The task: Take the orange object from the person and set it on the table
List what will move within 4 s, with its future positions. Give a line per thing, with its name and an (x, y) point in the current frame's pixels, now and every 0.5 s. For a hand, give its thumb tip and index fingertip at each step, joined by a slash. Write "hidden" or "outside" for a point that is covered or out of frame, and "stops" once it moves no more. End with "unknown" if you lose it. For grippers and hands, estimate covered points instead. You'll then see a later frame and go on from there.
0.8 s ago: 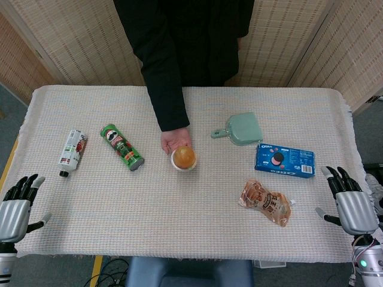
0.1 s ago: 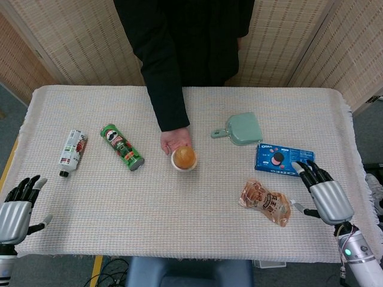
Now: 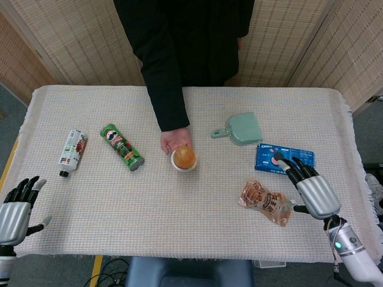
orange jelly cup: (184, 158) (183, 158) (182, 159) (181, 160) (179, 158) (192, 153) (215, 154) (218, 162) (215, 163)
left robot hand: (50, 217)/(45, 180) (44, 221)/(38, 183) (38, 224)/(31, 187) (34, 226)/(26, 189) (32, 228)/(24, 190) (34, 226)/(26, 189) (40, 224)/(33, 187) (46, 222)/(40, 185) (48, 221)/(42, 184)
right robot hand: (286, 204)/(278, 161) (234, 185)/(217, 149) (197, 172)/(175, 142) (187, 171)/(168, 146) (183, 168)/(169, 148) (196, 164)/(183, 143) (218, 165)/(206, 145) (221, 171)/(211, 148) (222, 170)/(209, 143)
human hand: (167, 154)/(177, 166) (166, 154)/(177, 166) (165, 154)/(176, 166) (162, 154)/(176, 166) (158, 153)/(176, 166) (157, 153)/(176, 166) (156, 153)/(177, 166) stops

